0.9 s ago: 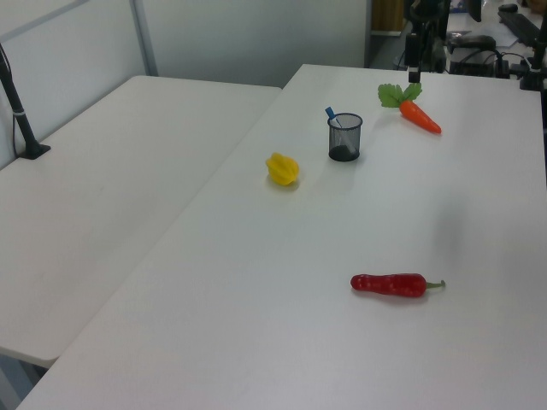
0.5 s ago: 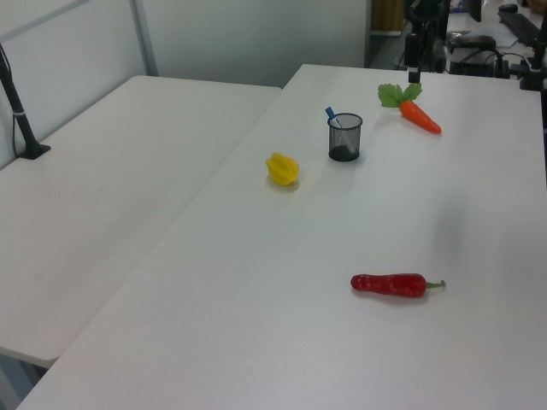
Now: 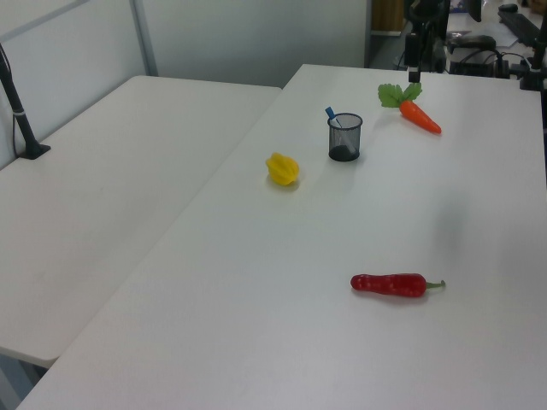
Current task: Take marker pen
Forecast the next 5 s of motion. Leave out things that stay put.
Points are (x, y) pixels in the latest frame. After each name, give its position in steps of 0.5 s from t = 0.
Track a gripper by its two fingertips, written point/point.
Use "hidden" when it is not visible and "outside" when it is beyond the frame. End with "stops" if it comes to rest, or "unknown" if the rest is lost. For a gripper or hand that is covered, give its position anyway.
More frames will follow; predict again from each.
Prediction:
blue and white marker pen: (341, 132) (341, 132) (341, 132) (341, 132) (341, 132) (341, 132) (342, 127) (346, 96) (363, 87) (387, 125) (400, 170)
gripper: (426, 63)/(414, 81) (400, 58)/(385, 74) (367, 68)/(350, 83) (345, 89)/(329, 103) (337, 103)/(326, 114) (332, 109)/(326, 114) (331, 108)/(328, 111) (334, 75)/(330, 77) (351, 56)/(348, 59) (367, 110)/(365, 114) (374, 158)/(372, 163)

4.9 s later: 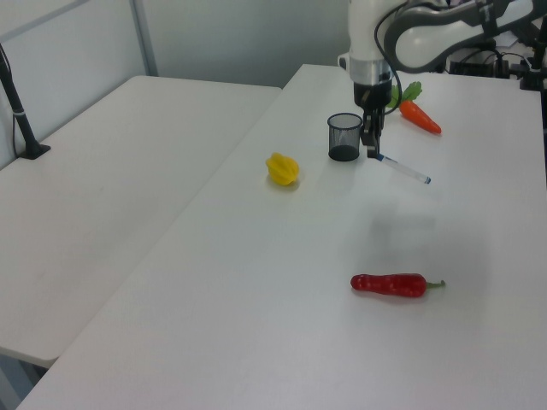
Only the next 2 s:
blue and white marker pen: (400, 167) (401, 183) (396, 202) (394, 211) (393, 213)
gripper: (374, 153)/(372, 157) (375, 172)/(373, 176) (374, 165)/(369, 179) (380, 137)/(371, 158) (421, 79)/(412, 99)

